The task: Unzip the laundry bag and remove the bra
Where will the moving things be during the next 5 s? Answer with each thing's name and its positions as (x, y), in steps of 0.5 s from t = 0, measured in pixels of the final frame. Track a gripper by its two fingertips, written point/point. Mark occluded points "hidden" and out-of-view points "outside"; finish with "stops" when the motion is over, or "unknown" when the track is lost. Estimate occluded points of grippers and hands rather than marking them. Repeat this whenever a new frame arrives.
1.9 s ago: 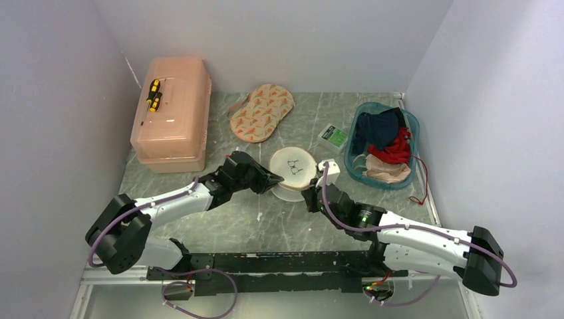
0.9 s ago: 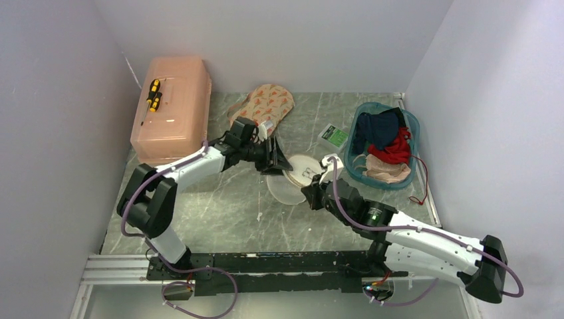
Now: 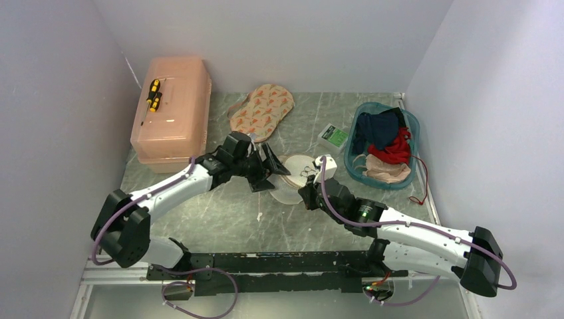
robot's left gripper: (275, 186)/(289, 173) (290, 181)/(299, 173) (295, 176)/(295, 176) (289, 171)/(289, 171) (285, 176)/(288, 174) (265, 175)/(280, 169) (264, 143)/(281, 141) (269, 154)/(282, 156) (269, 173)/(269, 173) (282, 184)/(282, 184) (281, 191)/(281, 191)
robot's right gripper: (300, 190)/(301, 190) (299, 190)/(299, 190) (303, 190)/(303, 190) (314, 191)/(314, 191) (311, 192)/(322, 191) (309, 186)/(325, 182) (300, 177)/(317, 172) (301, 177)/(318, 172) (295, 180)/(311, 173) (295, 166)/(312, 160) (292, 181)/(307, 176)

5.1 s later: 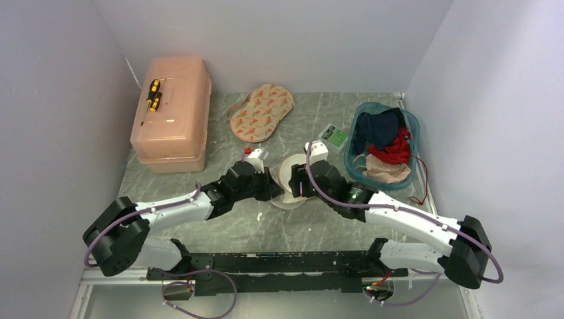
white mesh laundry bag: (293, 182) (295, 182) (296, 182) (297, 182) (298, 182) (295, 183) (290, 186) (289, 187) (292, 188) (299, 191) (302, 194)
robot's left gripper: (283, 190)/(283, 190) (292, 189)/(292, 189) (290, 190)/(290, 190) (291, 186)/(291, 186) (290, 186)/(290, 186) (289, 186)/(289, 186) (281, 180)/(281, 180) (264, 191)/(264, 191) (261, 193)/(261, 193) (245, 182)/(264, 183) (276, 149)/(293, 164)
robot's right gripper: (290, 182)/(306, 177) (284, 174)/(300, 171) (302, 184)/(316, 180) (295, 189)/(307, 182) (293, 187)/(304, 180) (294, 188)/(302, 183) (303, 175)/(303, 175) (317, 186)/(318, 186) (325, 190)/(341, 192) (318, 170)/(336, 169) (315, 179)/(332, 175)

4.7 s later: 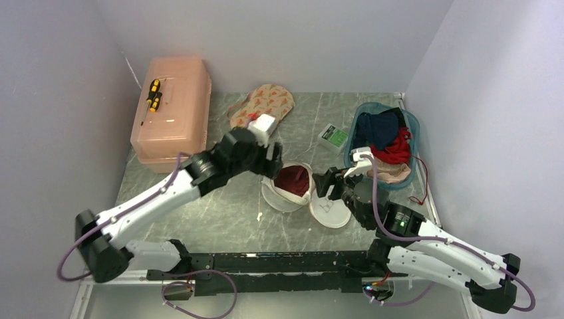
white mesh laundry bag: (302, 194) (302, 194) (300, 195) (287, 192) (278, 189) (276, 190) (275, 190) (275, 190) (275, 170) (285, 189) (289, 188)
dark red bra: (291, 181) (291, 181) (288, 184) (275, 185) (265, 185) (261, 187) (260, 188) (261, 188) (271, 167) (281, 191) (283, 190)
robot's left gripper: (261, 154)/(282, 164) (269, 161)/(283, 175) (277, 170)/(277, 170) (252, 181)/(252, 181) (242, 181)/(242, 181) (240, 186)/(240, 186) (237, 191)/(237, 191) (237, 191)/(237, 191) (248, 156)/(248, 156) (252, 194)/(252, 194) (264, 187)/(264, 187)
robot's right gripper: (314, 173)/(332, 170) (316, 183)/(333, 179) (315, 187)/(333, 185) (304, 187)/(320, 188) (299, 190)/(314, 193) (301, 191)/(315, 195) (285, 185)/(298, 187) (284, 187)/(285, 187) (293, 155)/(293, 155) (310, 192)/(311, 192) (298, 185)/(313, 181)

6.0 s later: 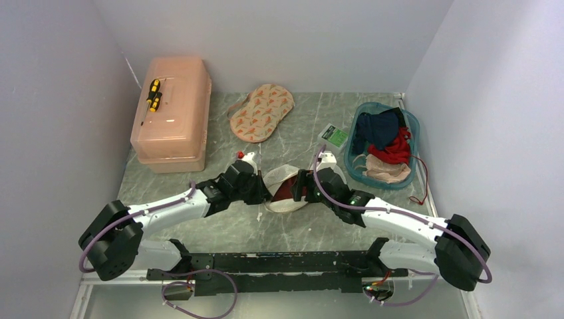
dark red bra: (287, 189) (286, 187) (285, 186) (283, 186) (283, 186) (281, 185) (280, 184) (281, 184) (283, 184) (286, 181) (287, 176)
robot's left gripper: (272, 197)/(272, 197) (271, 195)/(271, 195) (270, 195)/(270, 195) (269, 196)/(269, 196) (269, 195)/(269, 195) (264, 190)/(264, 190) (257, 178)/(257, 178) (260, 179)/(260, 179) (269, 164)/(269, 164) (261, 175)/(261, 175) (258, 182)/(258, 182)
robot's right gripper: (291, 188)/(309, 187) (284, 190)/(301, 189) (287, 188)/(293, 188) (285, 183)/(294, 182) (284, 185)/(290, 185) (286, 182)/(287, 182) (287, 185)/(287, 185) (291, 181)/(292, 181) (286, 190)/(286, 190) (297, 178)/(297, 178) (301, 173)/(301, 173)

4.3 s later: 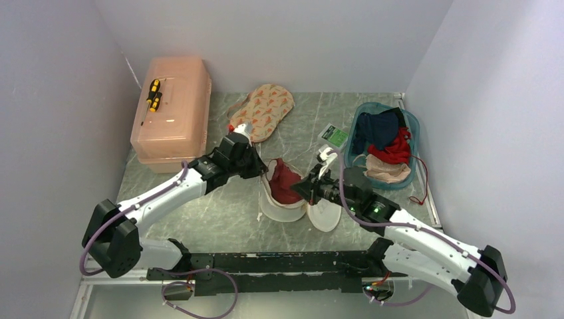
dark red bra: (285, 182) (286, 178) (289, 173) (291, 168) (294, 160) (294, 154) (294, 153) (295, 153) (289, 149) (287, 127) (293, 120)
robot's left gripper: (267, 169)/(267, 169) (258, 181)/(258, 181) (258, 181)/(259, 181) (245, 176)/(263, 170) (260, 170)/(270, 162) (274, 168)/(282, 161) (281, 158)/(285, 154) (284, 156)/(284, 156) (275, 148)/(275, 148) (276, 127)/(276, 127) (277, 123)/(277, 123)
robot's right gripper: (291, 186)/(291, 185) (299, 175)/(300, 175) (302, 172)/(302, 172) (304, 169)/(304, 169) (308, 160)/(308, 160) (304, 156)/(304, 155) (302, 158)/(302, 158) (304, 159)/(304, 159) (308, 162)/(326, 155) (294, 168)/(305, 159) (288, 150)/(297, 145)

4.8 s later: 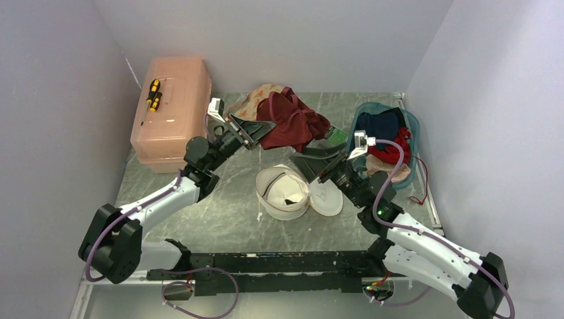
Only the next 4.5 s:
dark red bra: (292, 120) (295, 122) (296, 122) (323, 119) (381, 118) (378, 136) (371, 146) (369, 151) stops
robot's left gripper: (276, 123)/(276, 123) (280, 126)/(280, 125) (282, 129)/(281, 127) (262, 149)/(269, 142) (241, 175)/(253, 167) (238, 188)/(250, 180) (242, 193)/(255, 185) stops
robot's right gripper: (291, 155)/(300, 148) (283, 141)/(292, 137) (289, 136)/(291, 136) (319, 134)/(321, 134) (375, 125)/(377, 126) (375, 144)/(375, 146) (368, 156)/(369, 157) (370, 154)/(378, 169) (375, 137)/(381, 145) (375, 149)/(377, 152)

